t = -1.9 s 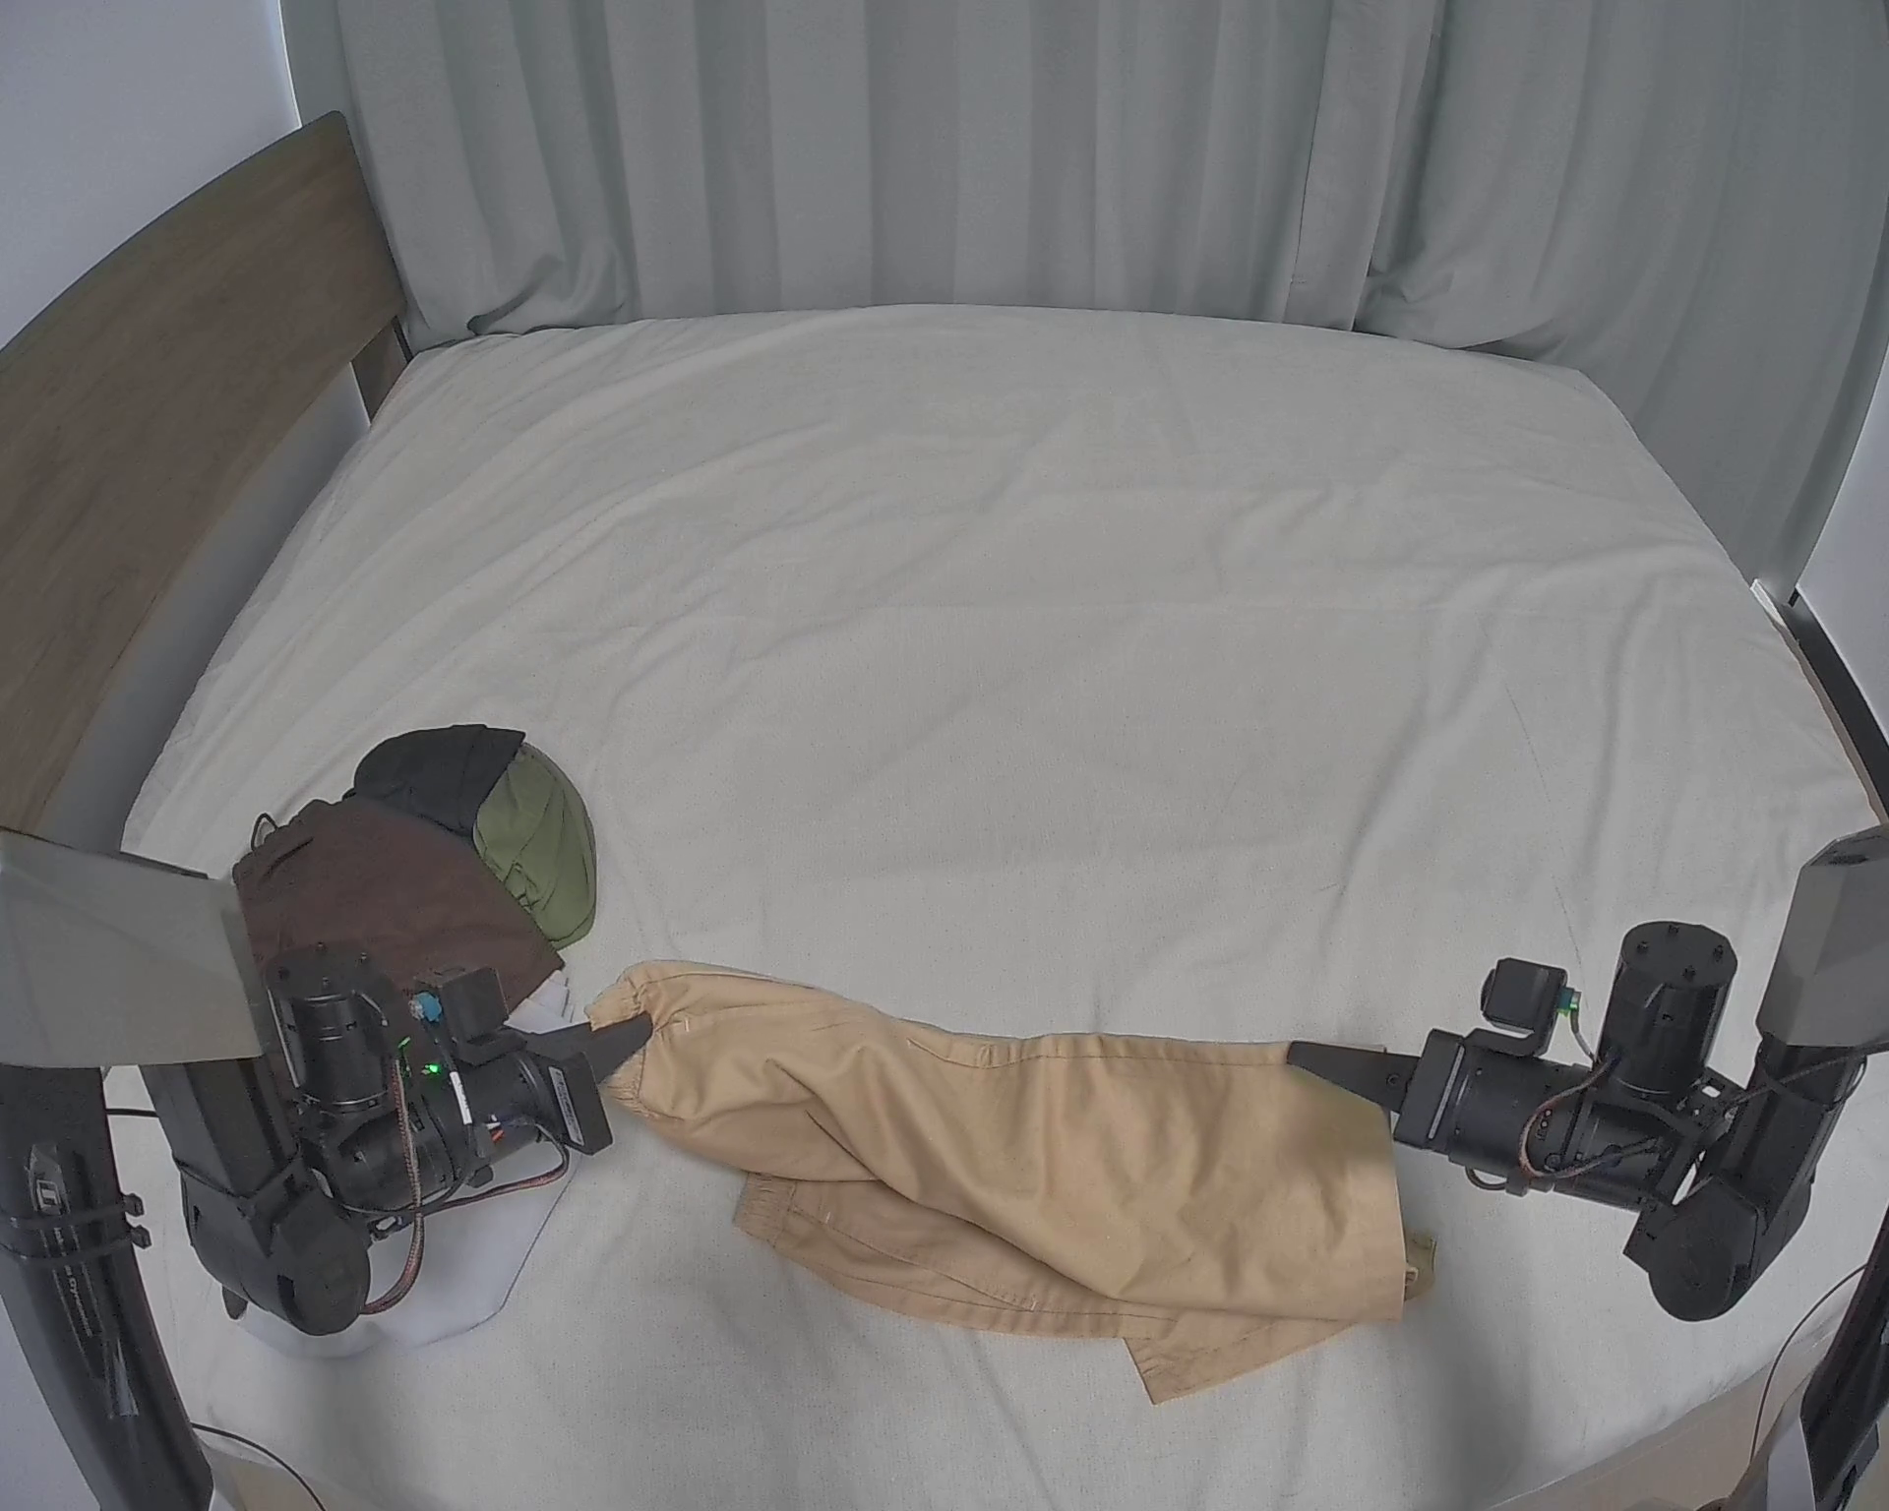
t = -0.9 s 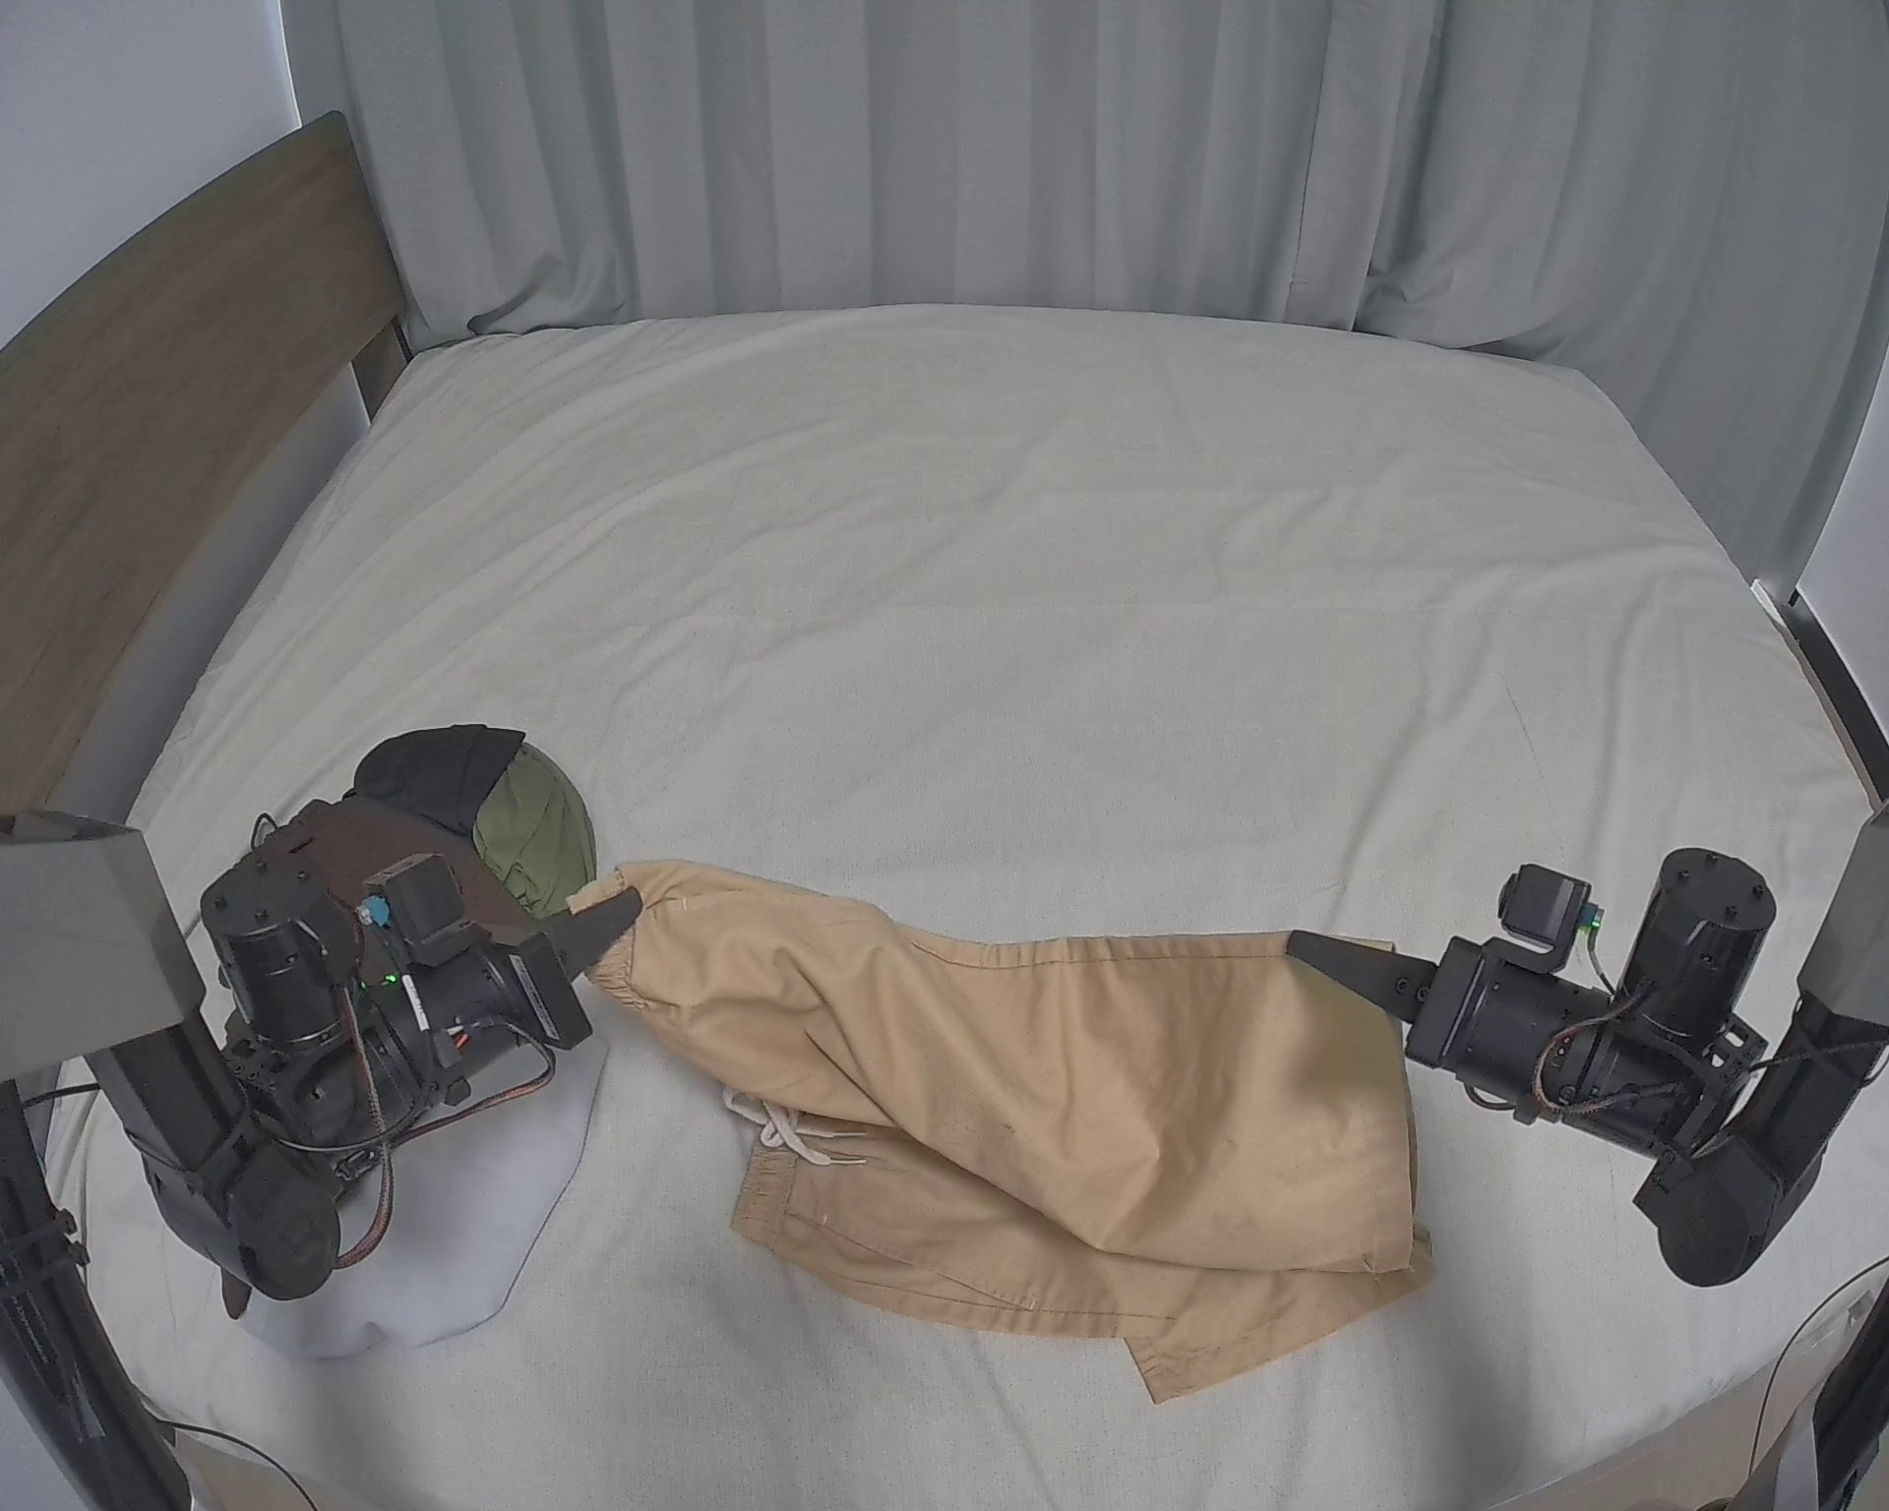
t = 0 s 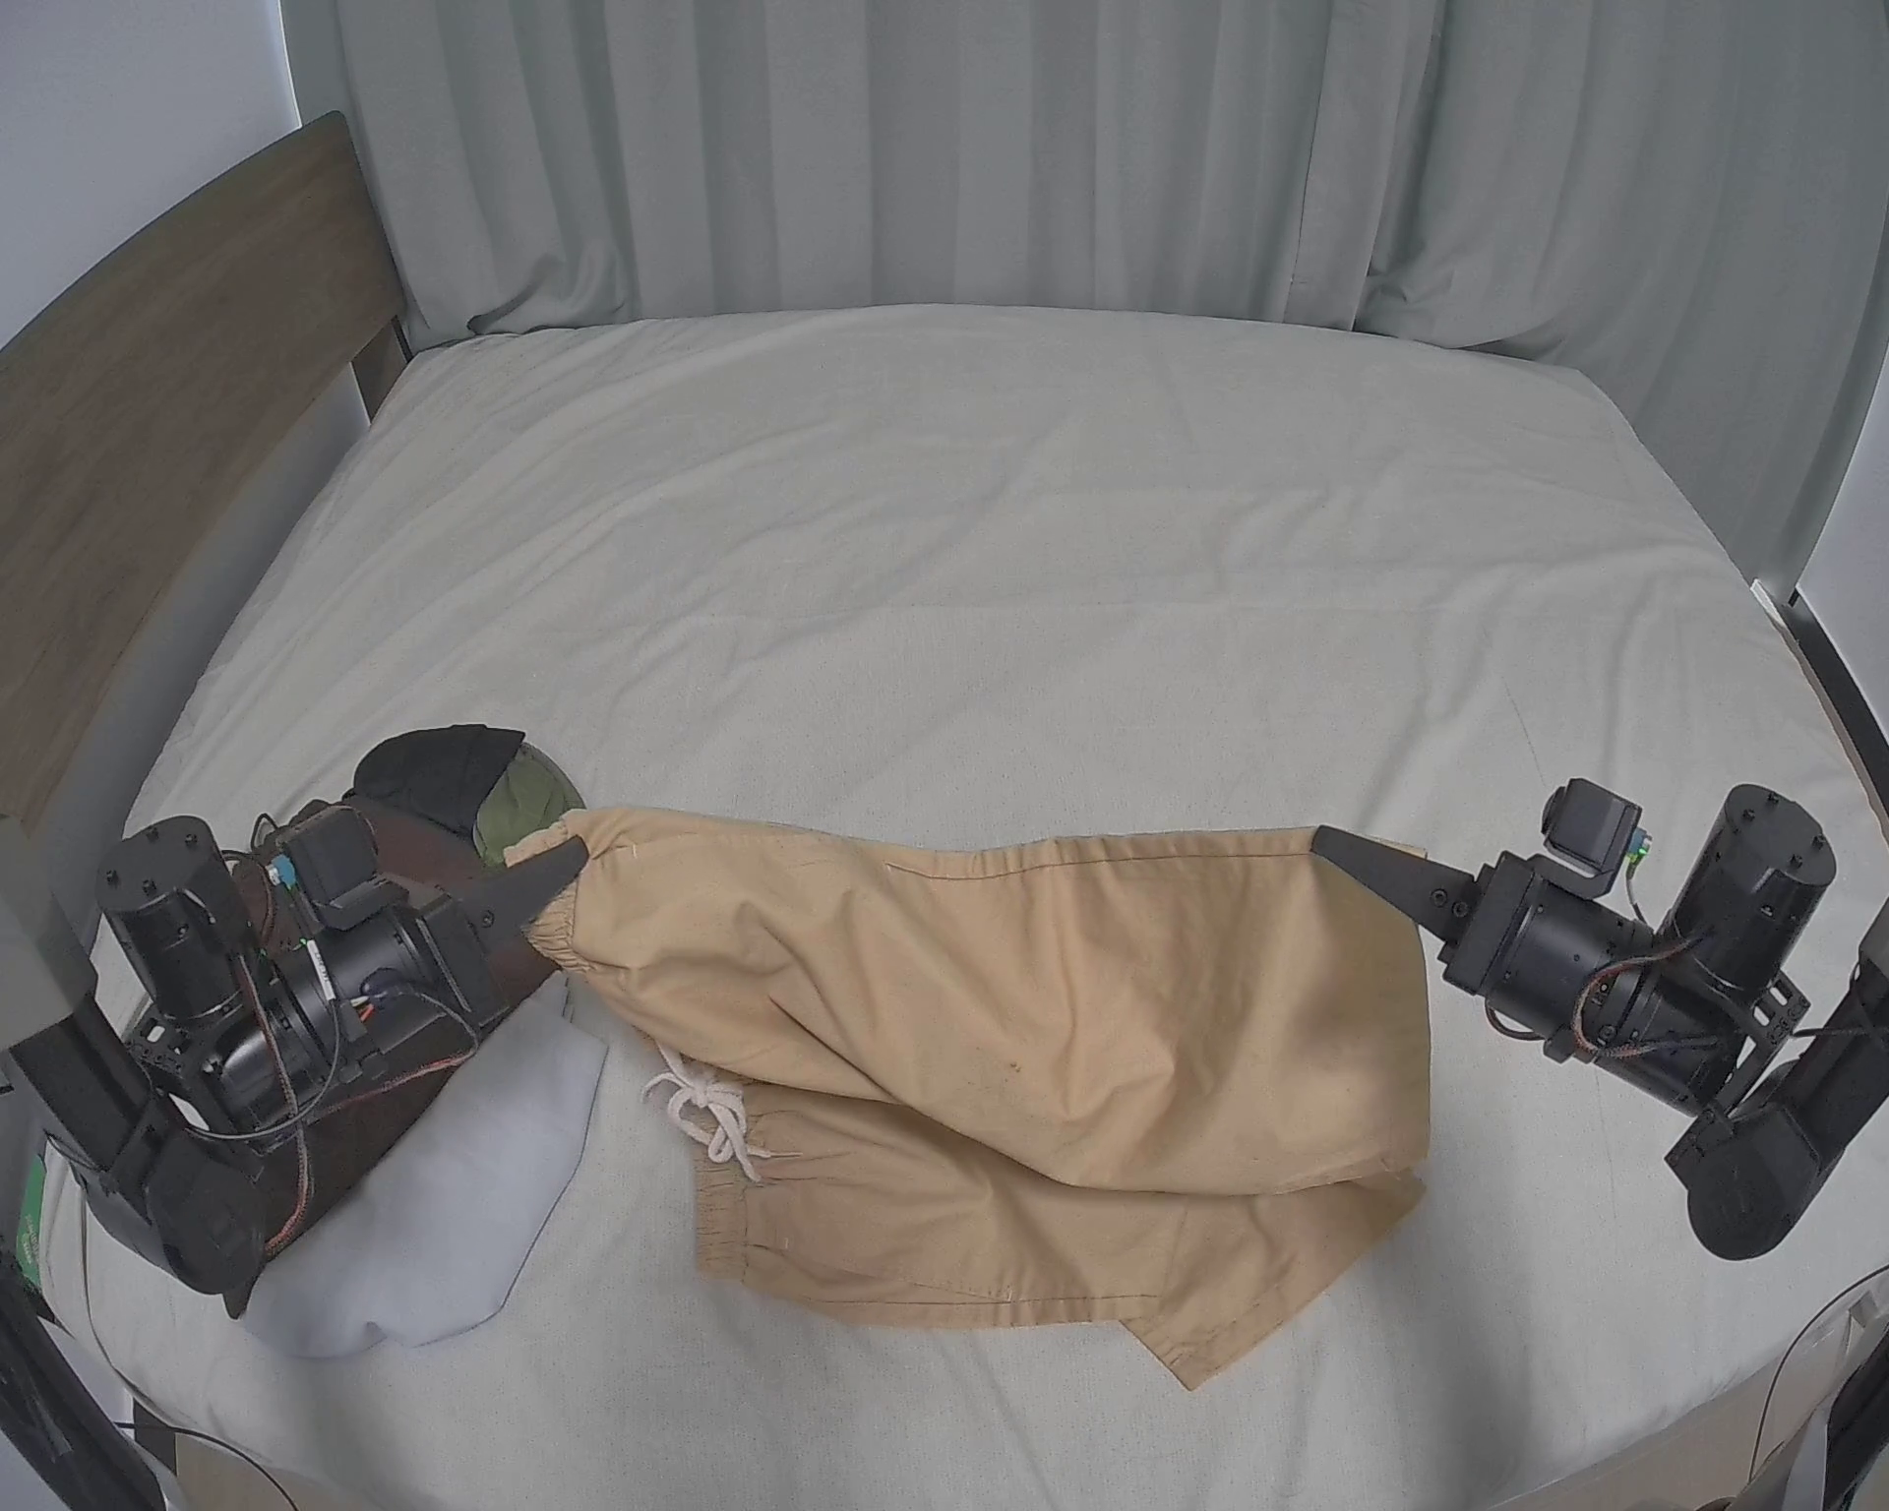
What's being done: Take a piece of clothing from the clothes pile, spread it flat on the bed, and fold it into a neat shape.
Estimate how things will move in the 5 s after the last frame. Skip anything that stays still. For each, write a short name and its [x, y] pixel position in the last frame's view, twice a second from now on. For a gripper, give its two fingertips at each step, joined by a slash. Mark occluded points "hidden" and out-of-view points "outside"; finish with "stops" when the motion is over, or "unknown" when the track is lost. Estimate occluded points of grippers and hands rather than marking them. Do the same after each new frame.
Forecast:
tan drawstring shorts: [1018, 1065] [998, 1045] [1002, 1035] [1006, 1026] [1011, 1017] [1014, 1011] stops
robot's left gripper: [575, 852]/[580, 853] [543, 826]/[547, 826] [556, 811]/[560, 811] [588, 803]/[593, 804] [594, 804]/[600, 805] [590, 801]/[596, 802] [580, 757]/[586, 758] [577, 755]/[583, 756] [573, 755]/[579, 756] [574, 757]/[580, 757] [587, 777]/[592, 777]
robot's right gripper: [1321, 833]/[1323, 834] [1324, 798]/[1326, 800] [1338, 785]/[1340, 787] [1364, 768]/[1366, 769] [1386, 752]/[1388, 753] [1408, 741]/[1410, 742] [1419, 750]/[1421, 751] [1430, 759]/[1432, 760] [1436, 758]/[1439, 759] [1439, 759]/[1442, 761] [1426, 743]/[1428, 744]

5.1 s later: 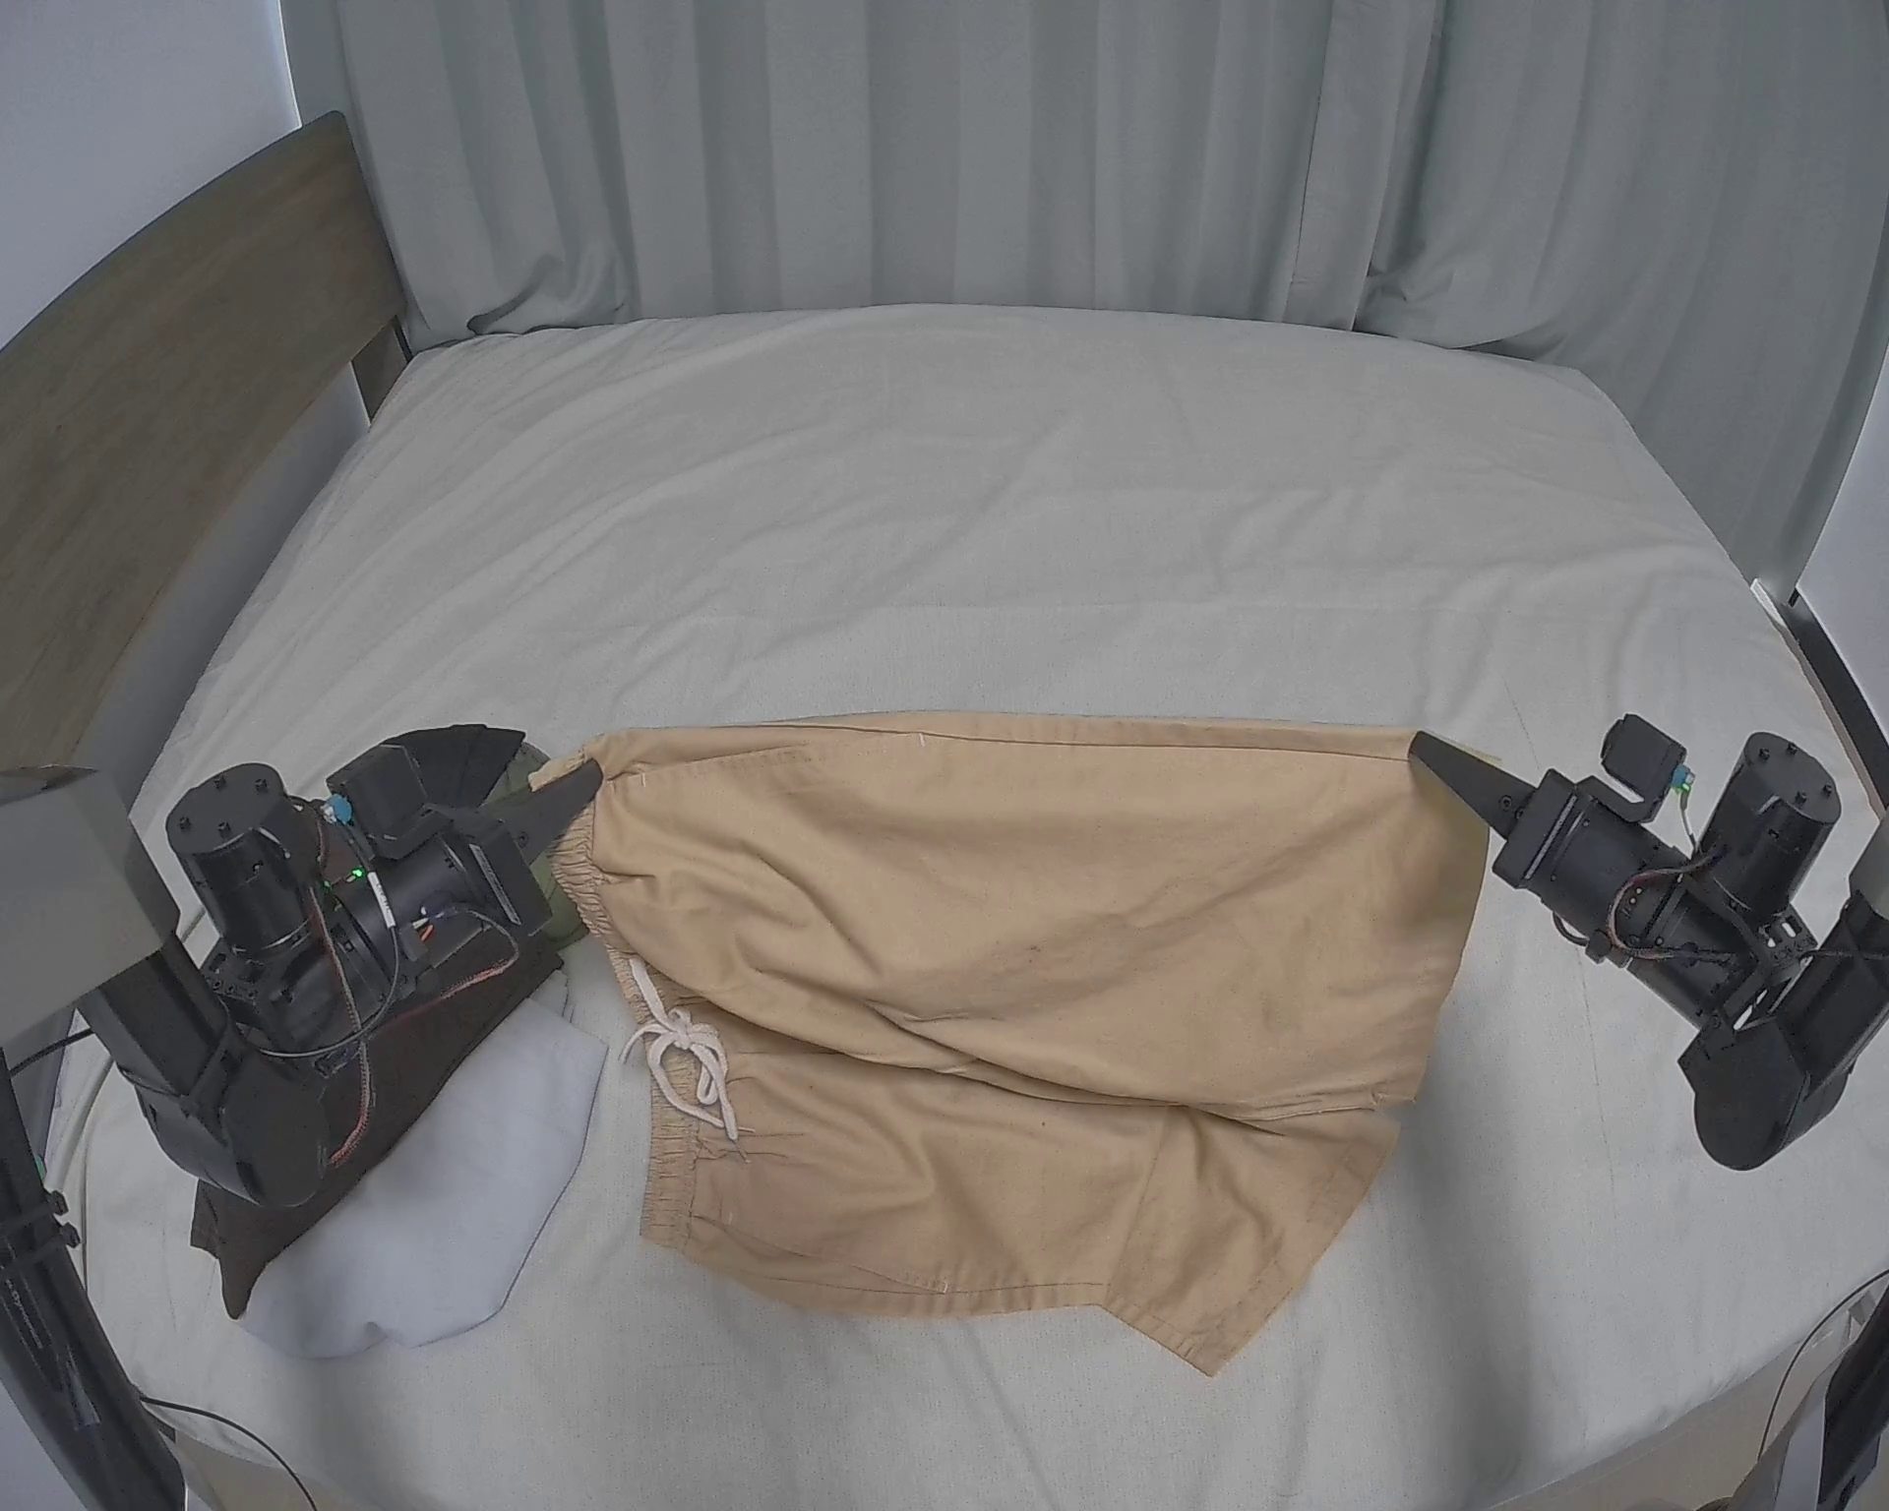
robot's left gripper: [588, 775]/[594, 776] [600, 760]/[606, 760] [618, 741]/[624, 740] [645, 730]/[650, 729] [649, 731]/[654, 730] [652, 740]/[656, 739] [619, 760]/[698, 724] [613, 841]/[695, 805] [585, 963]/[661, 952] [545, 947]/[624, 992] [553, 948]/[635, 1049]
robot's right gripper: [1421, 737]/[1424, 738] [1391, 715]/[1394, 717] [1355, 671]/[1358, 672] [1329, 636]/[1332, 637] [1306, 644]/[1309, 645] [1299, 639]/[1301, 640] [1266, 671]/[1320, 694] [1292, 747]/[1348, 776] [1351, 797]/[1407, 824] [1376, 831]/[1431, 850] [1377, 862]/[1432, 879]

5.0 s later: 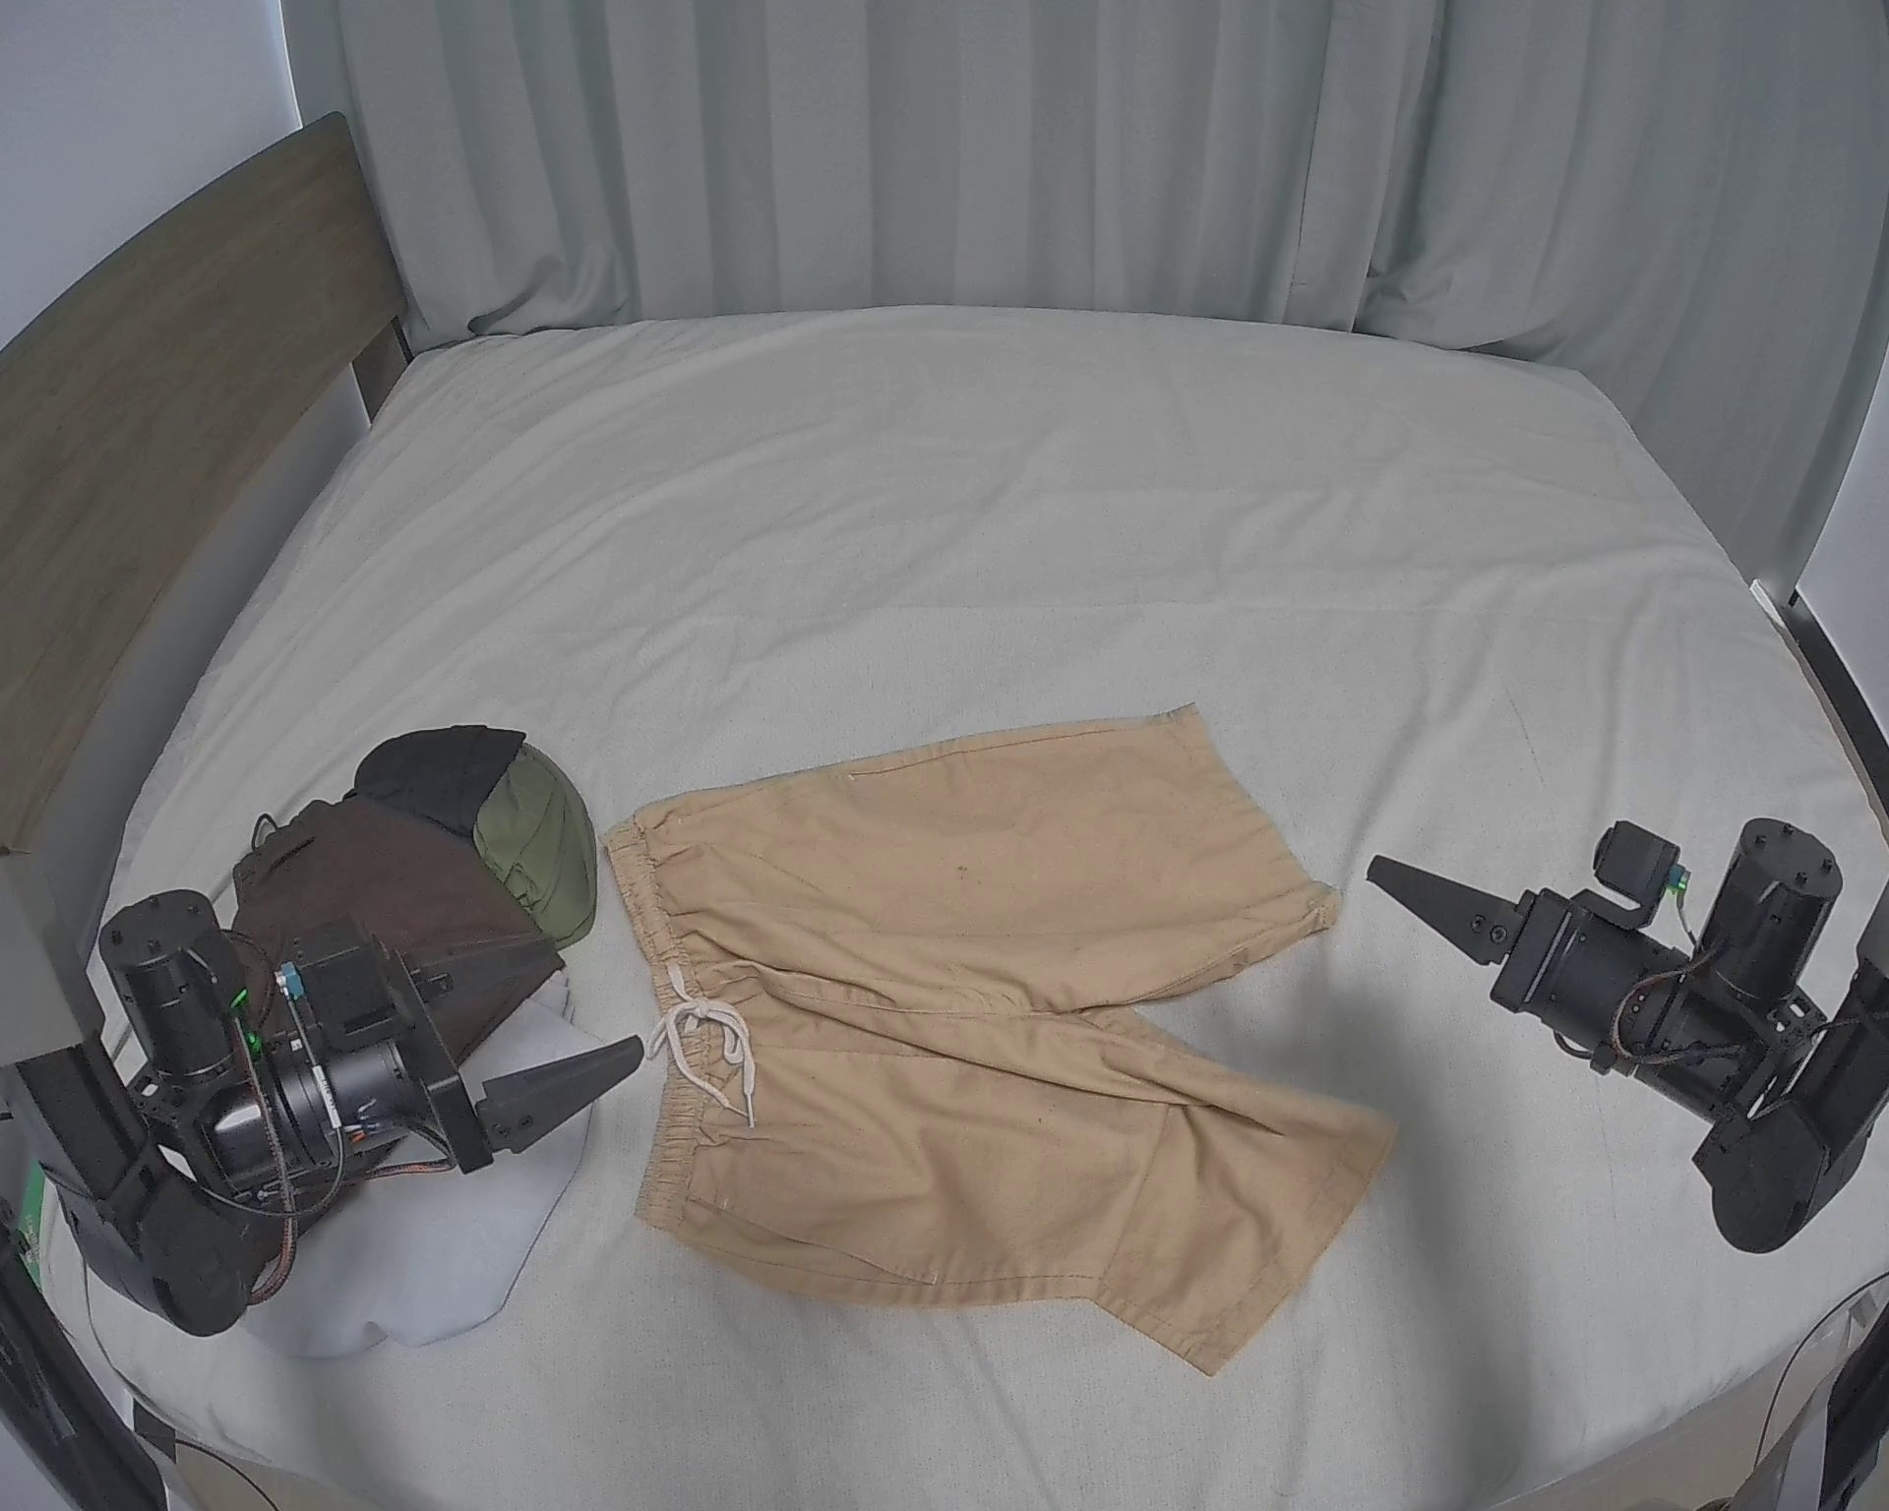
robot's left gripper: [553, 948]/[635, 1049] [566, 958]/[638, 1093] stops
robot's right gripper: [1377, 862]/[1432, 879] [1364, 900]/[1421, 915] [1357, 938]/[1417, 950] [1343, 1045]/[1416, 1040] [1345, 1104]/[1421, 1102] [1321, 1136]/[1398, 1138] [1291, 1103]/[1362, 1122] [1303, 1070]/[1373, 1089] [1340, 1083]/[1344, 1084] [1347, 1032]/[1350, 1033] [1356, 977]/[1360, 978]

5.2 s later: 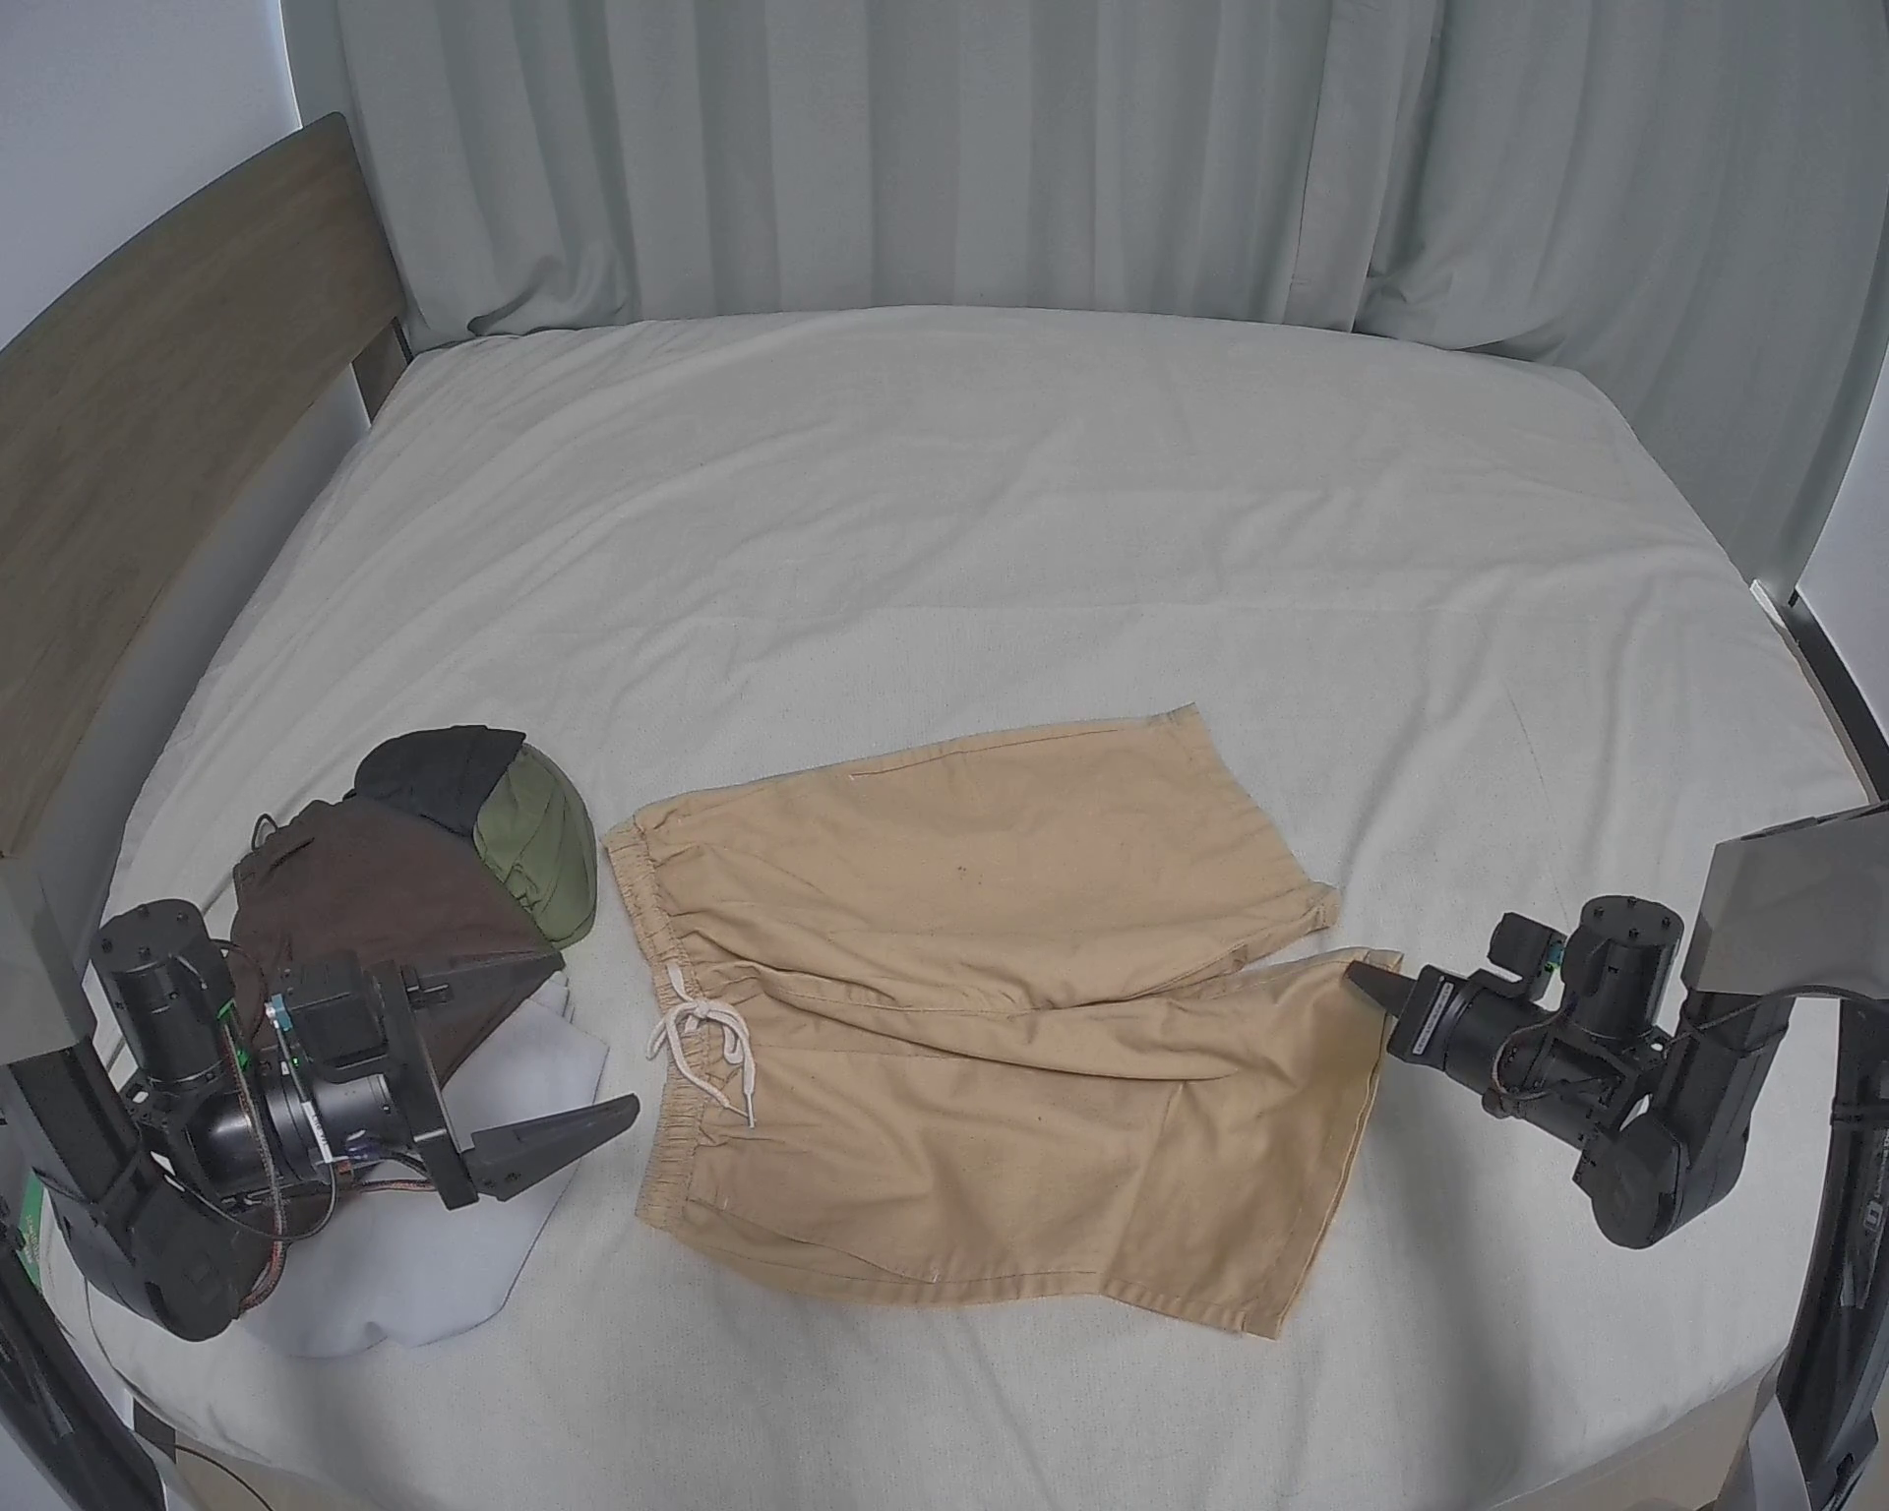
robot's left gripper: [560, 965]/[631, 1105] [560, 964]/[631, 1103] [560, 964]/[631, 1104] [562, 967]/[633, 1106] [564, 973]/[635, 1111] [570, 1008]/[640, 1135] [571, 1009]/[641, 1135] [573, 1030]/[642, 1152] [580, 1070]/[646, 1175] [575, 1099]/[657, 1160] [596, 1132]/[689, 1155]
robot's right gripper: [1355, 963]/[1359, 964] [1356, 928]/[1360, 929] [1342, 918]/[1346, 920] [1332, 914]/[1336, 915] [1331, 915]/[1336, 916] [1345, 873]/[1349, 874] [1293, 878]/[1380, 900] [1235, 950]/[1324, 954] [1210, 998]/[1301, 987] stops

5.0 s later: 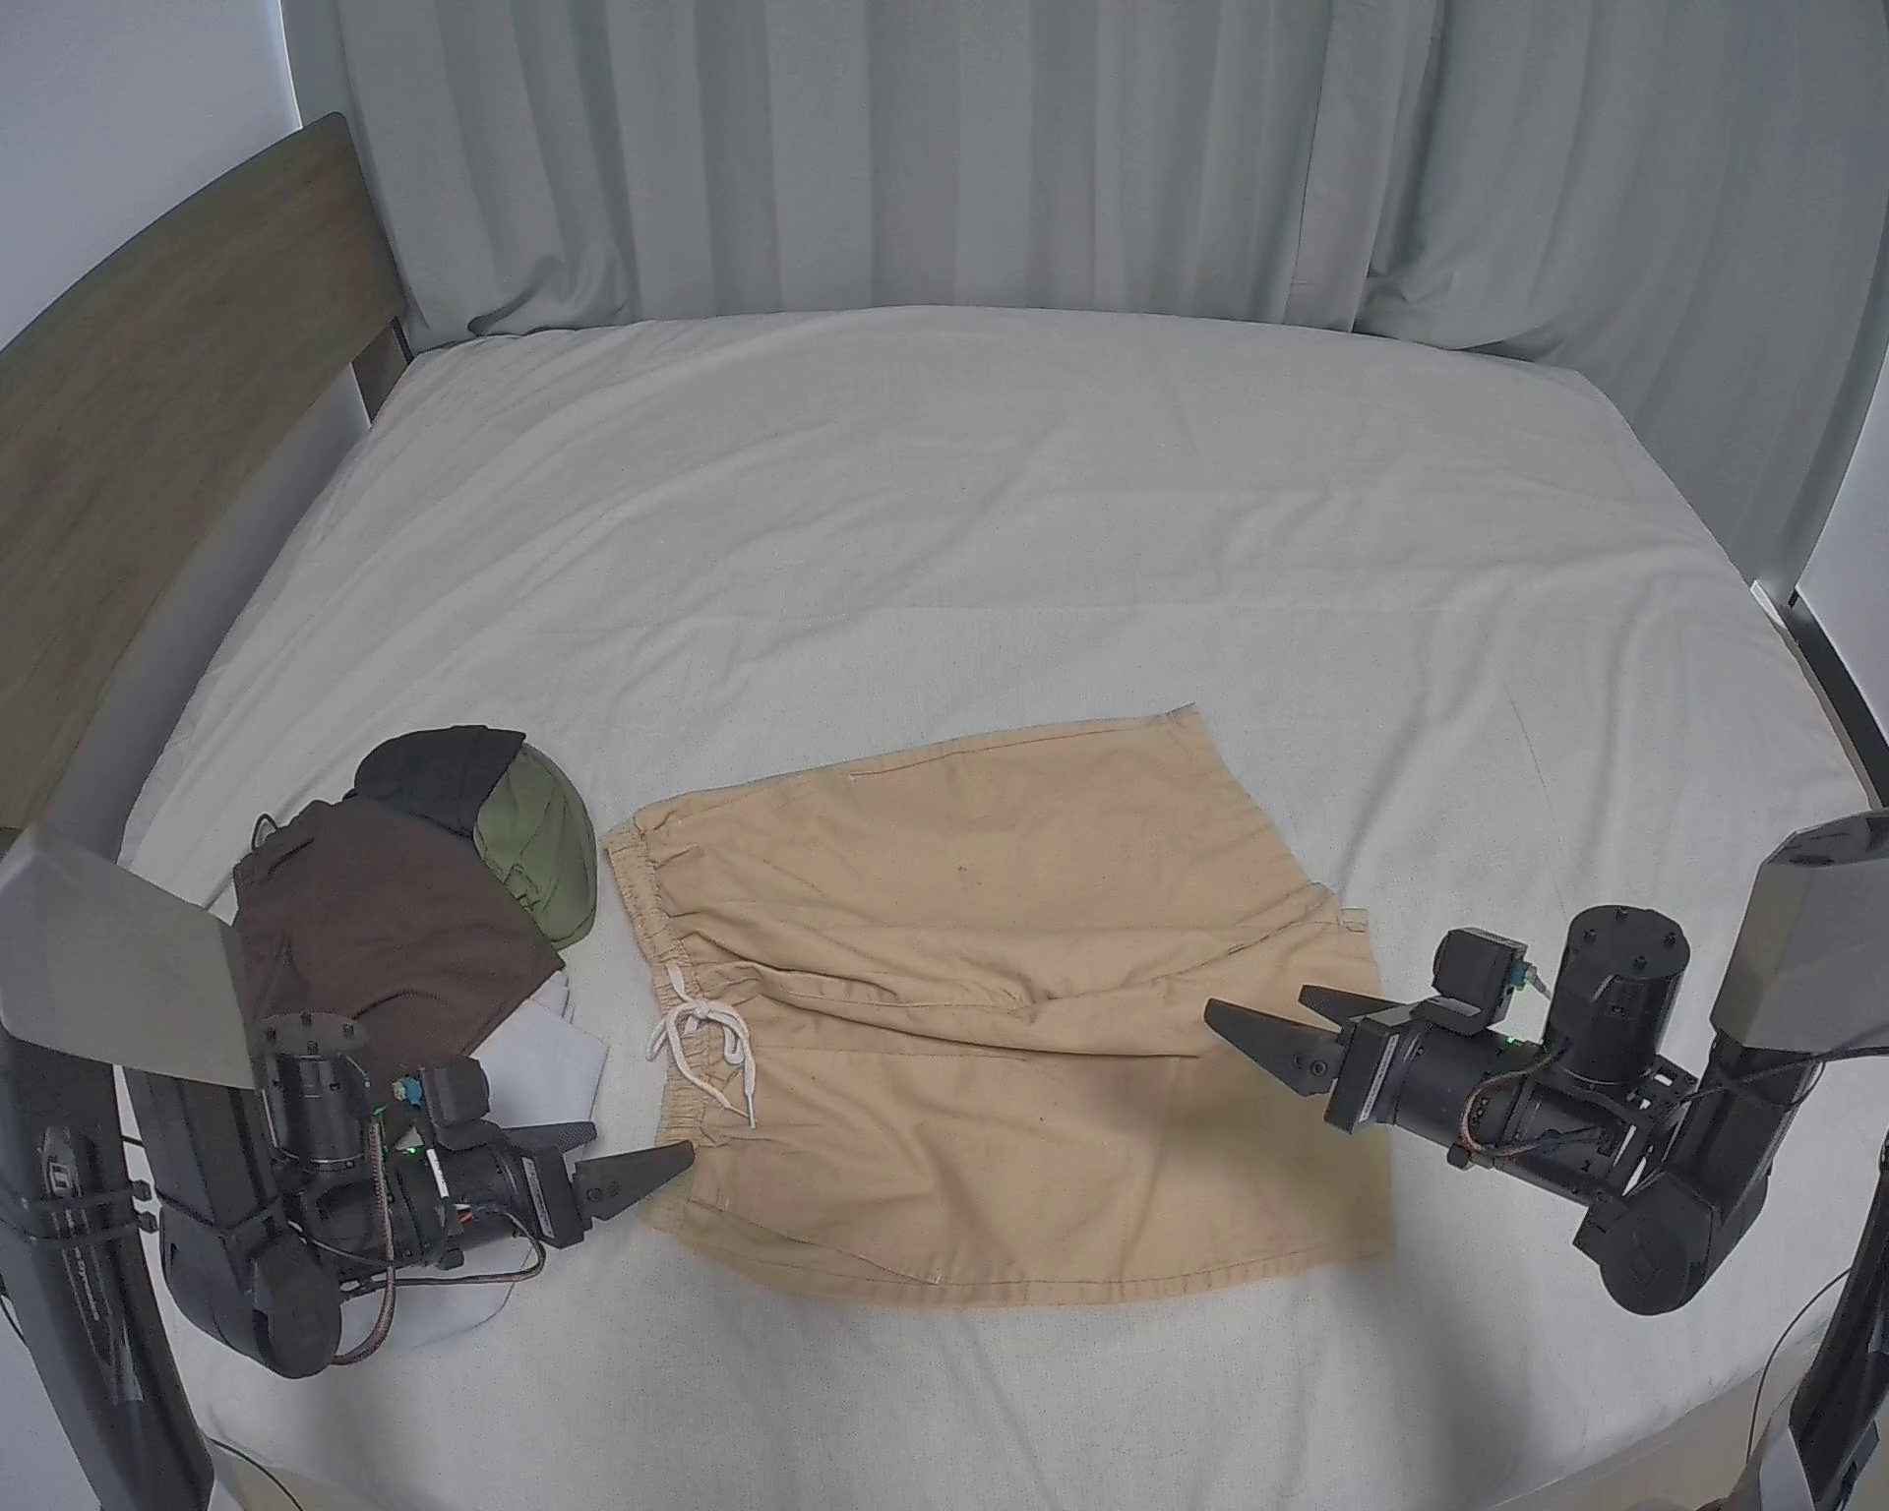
robot's left gripper: [596, 1132]/[689, 1155] [611, 1166]/[704, 1184] [637, 1192]/[727, 1189] [650, 1203]/[742, 1196] [694, 1198]/[702, 1198] stops
robot's right gripper: [1213, 1002]/[1305, 988] [1213, 1005]/[1305, 990] [1214, 1006]/[1306, 992] [1213, 1006]/[1305, 991] [1217, 1033]/[1311, 1012] [1268, 1145]/[1363, 1111] [1291, 1212]/[1384, 1177] [1309, 1239]/[1401, 1205] [1315, 1242]/[1403, 1216] [1303, 1262]/[1382, 1239] [1308, 1254]/[1383, 1233]

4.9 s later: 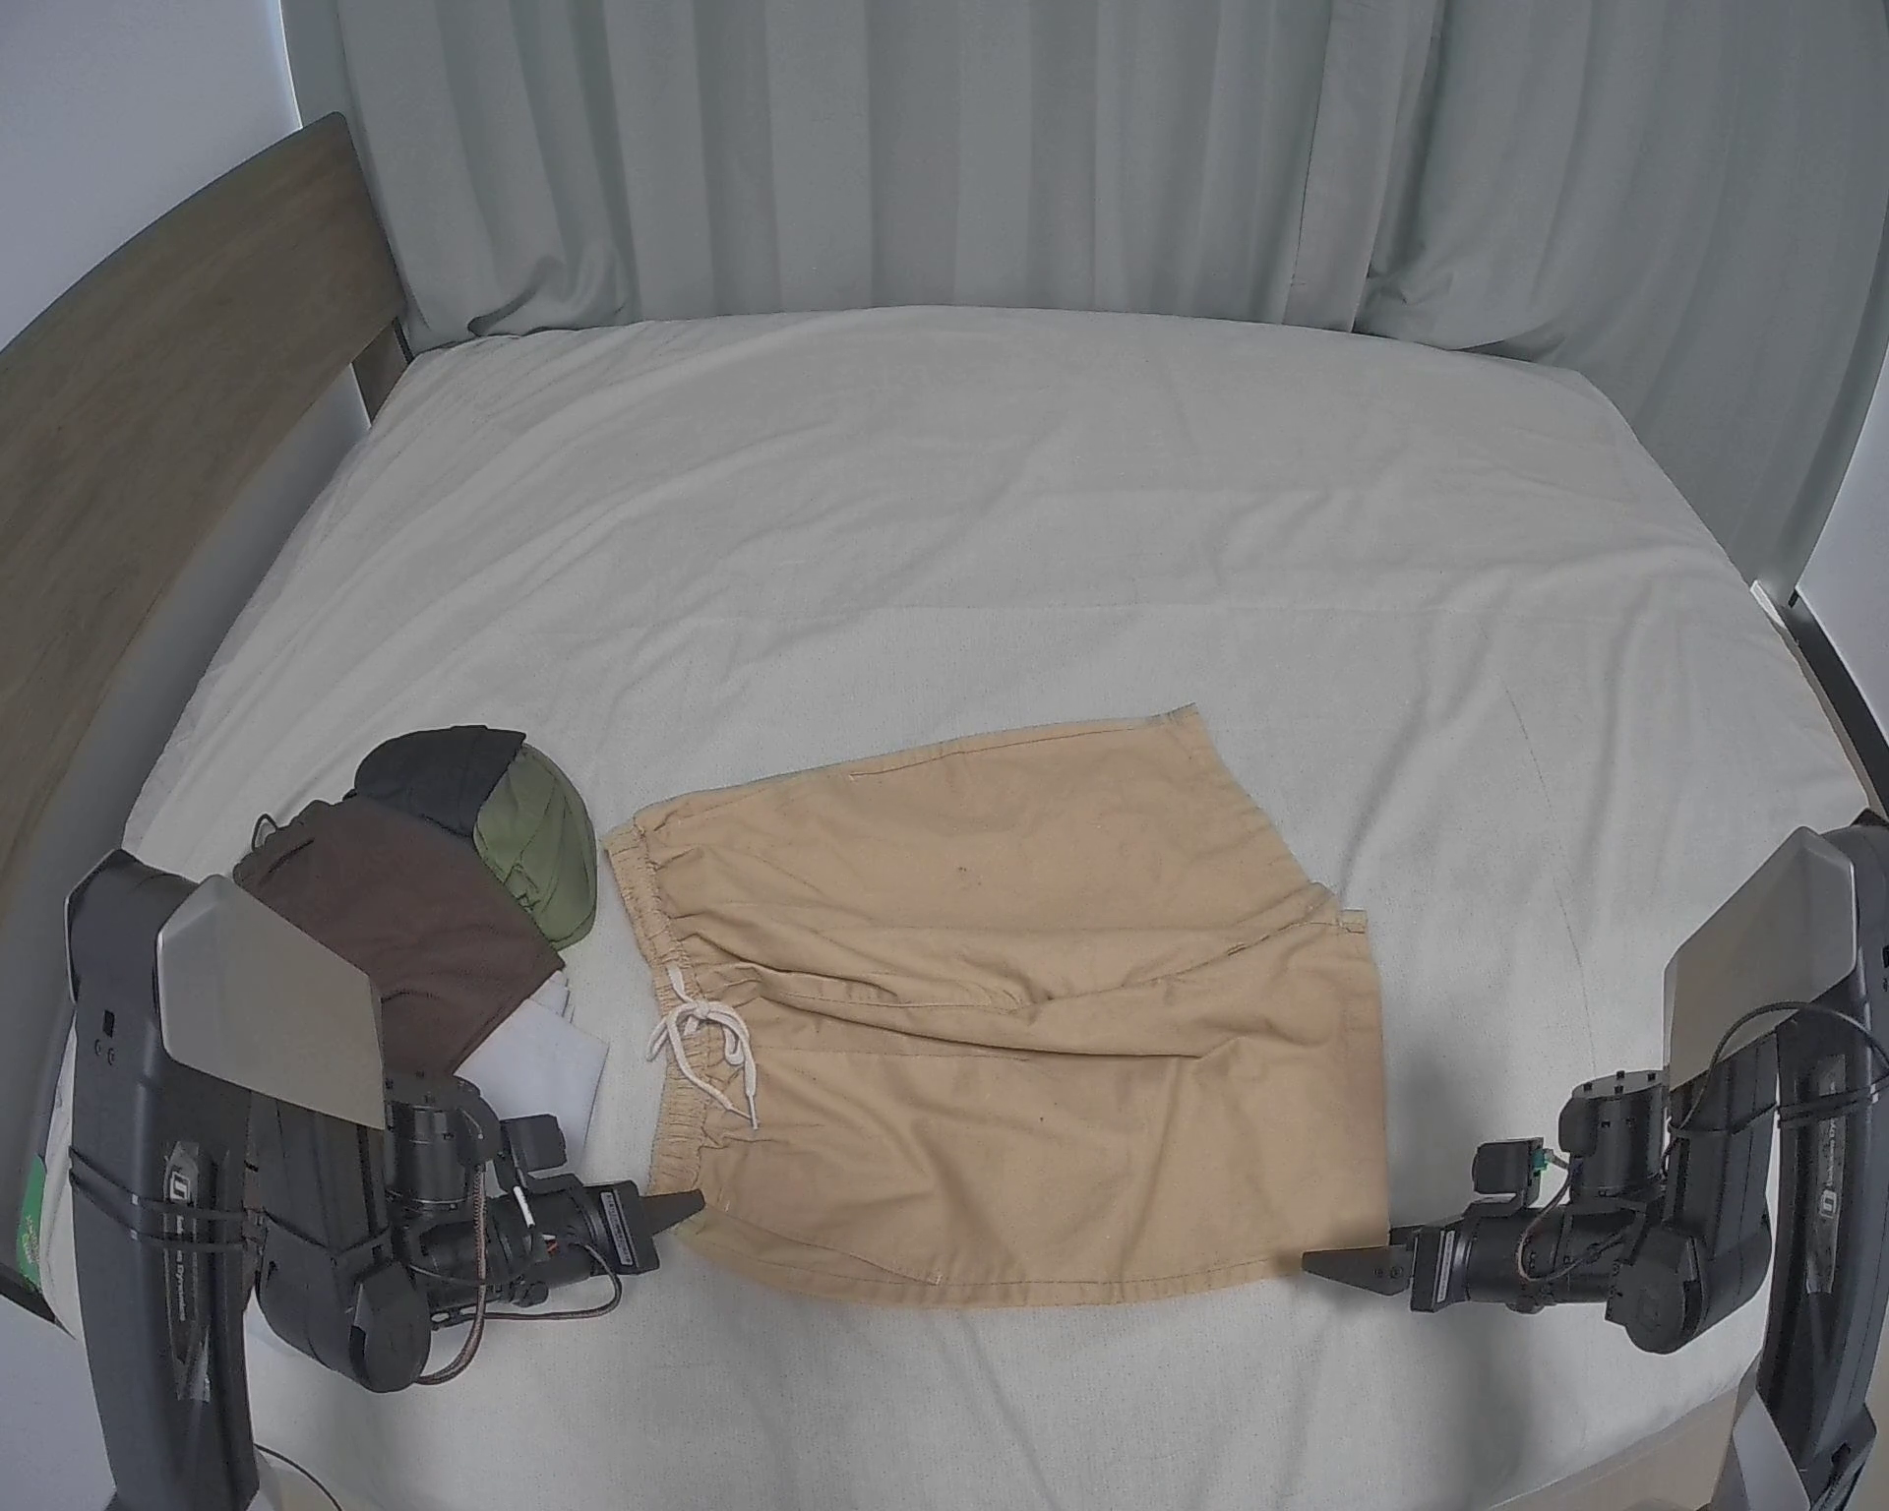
tan drawstring shorts: [1006, 1018] [1006, 1018] [1006, 1021] [1004, 1043] [1001, 1059] [1001, 1066] stops
robot's left gripper: [694, 1204]/[701, 1204] [693, 1203]/[700, 1203] [691, 1216]/[698, 1216] [673, 1265]/[681, 1265] [659, 1295]/[667, 1296] [656, 1313]/[664, 1315] [655, 1320]/[663, 1321] [651, 1344]/[659, 1346] [651, 1345]/[659, 1347] [652, 1326]/[659, 1329] [655, 1307]/[662, 1310]
robot's right gripper: [1308, 1255]/[1383, 1234] [1343, 1235]/[1354, 1232] [1347, 1235]/[1352, 1234] [1357, 1258]/[1361, 1256] [1365, 1276]/[1369, 1274] [1367, 1277]/[1371, 1275] [1371, 1298]/[1376, 1295] [1380, 1323]/[1385, 1320] [1386, 1316]/[1390, 1313] [1380, 1300]/[1384, 1297] [1376, 1258]/[1381, 1256]

